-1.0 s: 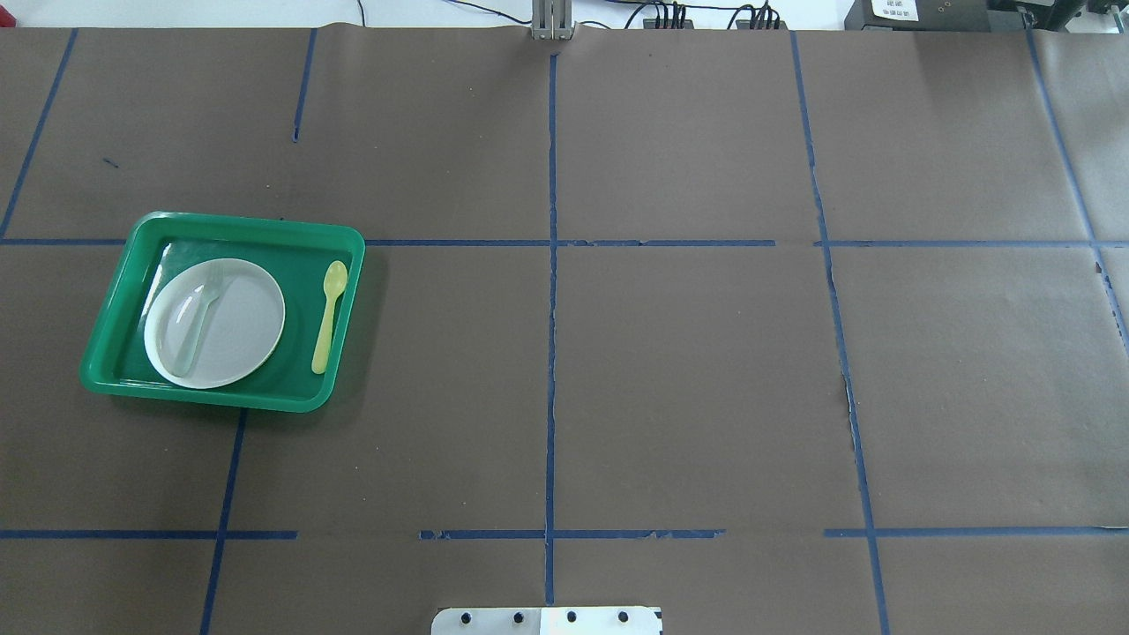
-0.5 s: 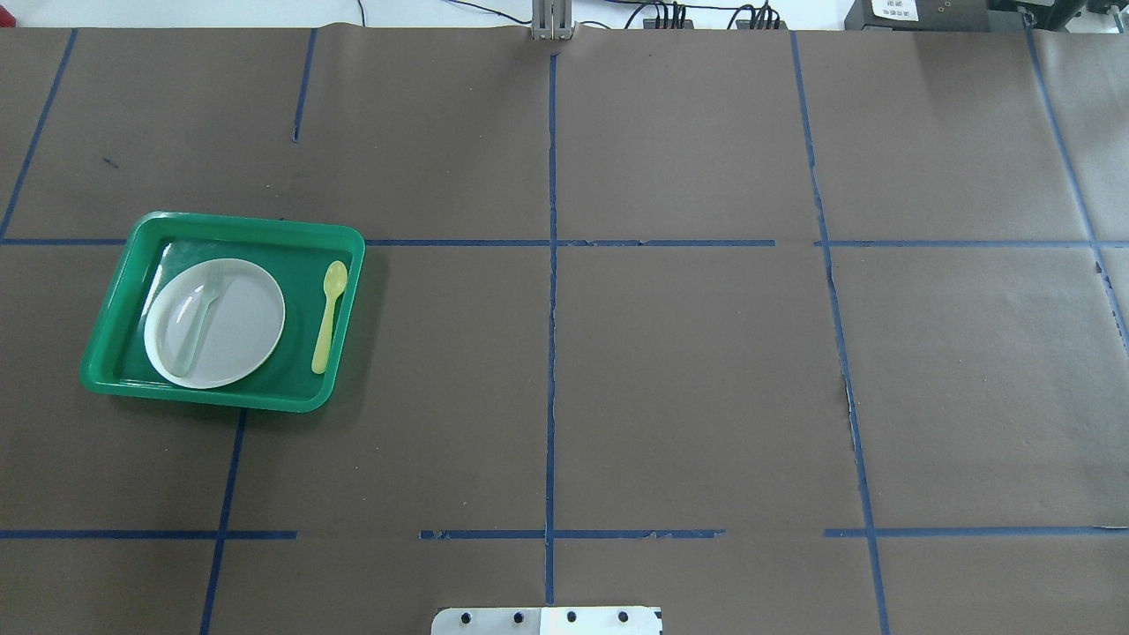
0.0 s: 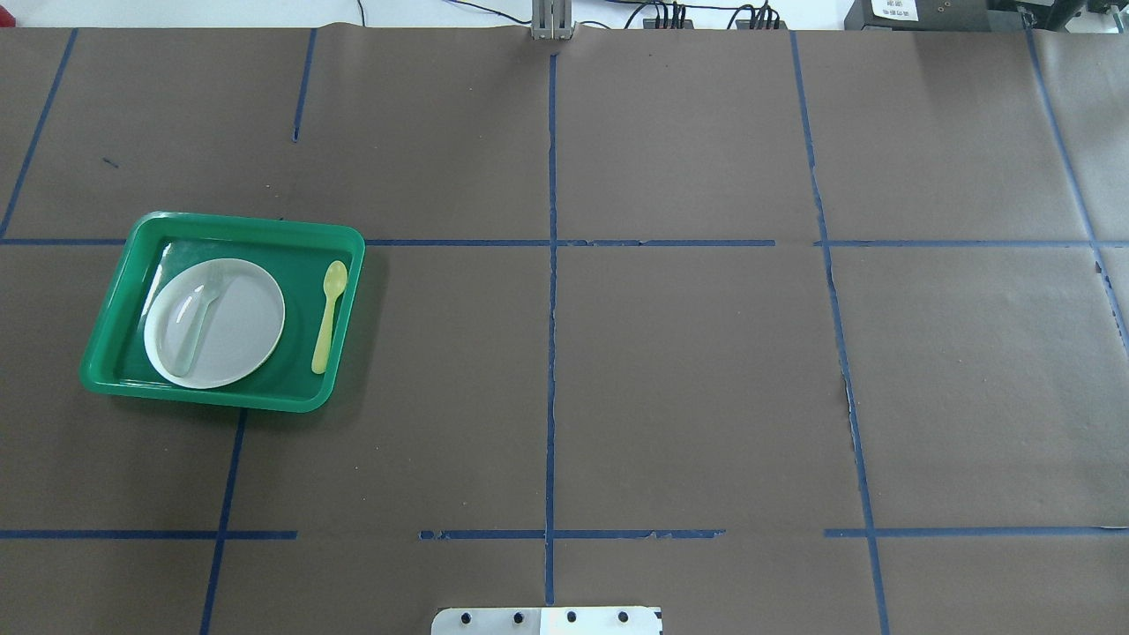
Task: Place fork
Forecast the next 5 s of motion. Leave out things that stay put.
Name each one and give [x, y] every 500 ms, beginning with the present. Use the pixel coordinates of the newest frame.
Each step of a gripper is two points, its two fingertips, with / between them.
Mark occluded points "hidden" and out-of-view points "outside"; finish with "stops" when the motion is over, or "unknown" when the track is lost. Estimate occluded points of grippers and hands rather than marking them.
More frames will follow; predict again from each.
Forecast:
pale translucent plastic fork: [199, 319] [199, 319] [199, 319] [199, 319] [199, 319] [193, 312] [174, 294] [155, 275] [133, 275] [130, 284] [141, 293]
robot's left gripper: outside outside/[18, 261] [95, 282]/[157, 292] [163, 305]/[220, 313] [176, 319]/[219, 325] [185, 324]/[214, 328] [201, 333]/[211, 335] [167, 291]/[179, 292] [129, 283]/[140, 283] [126, 292]/[137, 292] [134, 301]/[149, 301]

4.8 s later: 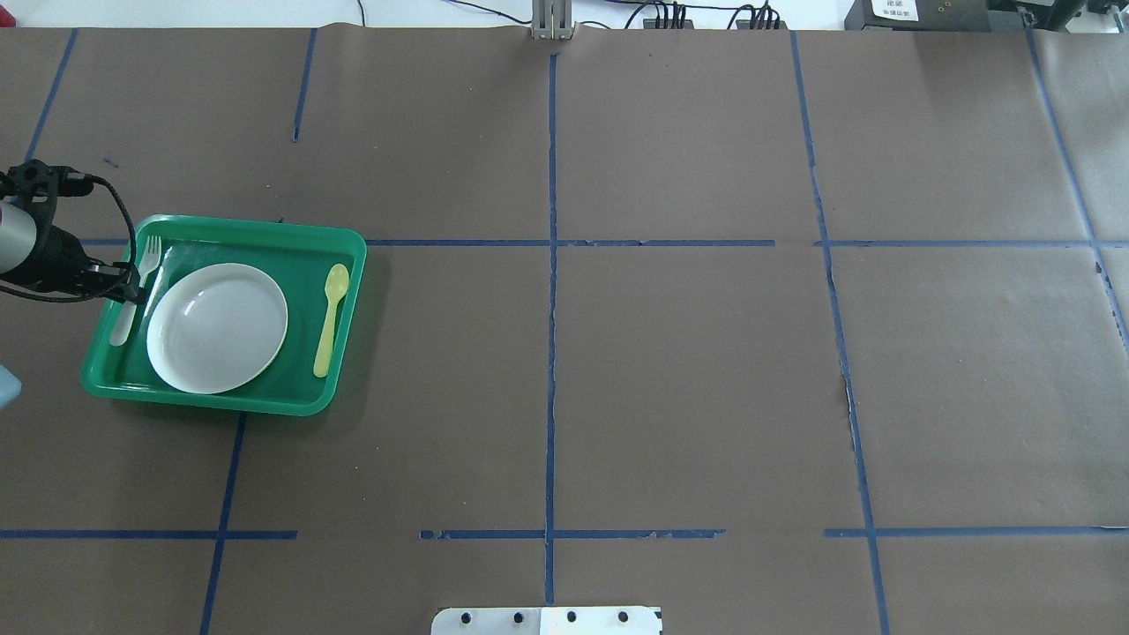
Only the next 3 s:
robot's left gripper: [131, 298]/[145, 298] [113, 301]/[158, 302] [44, 264]/[108, 265] outside outside outside outside

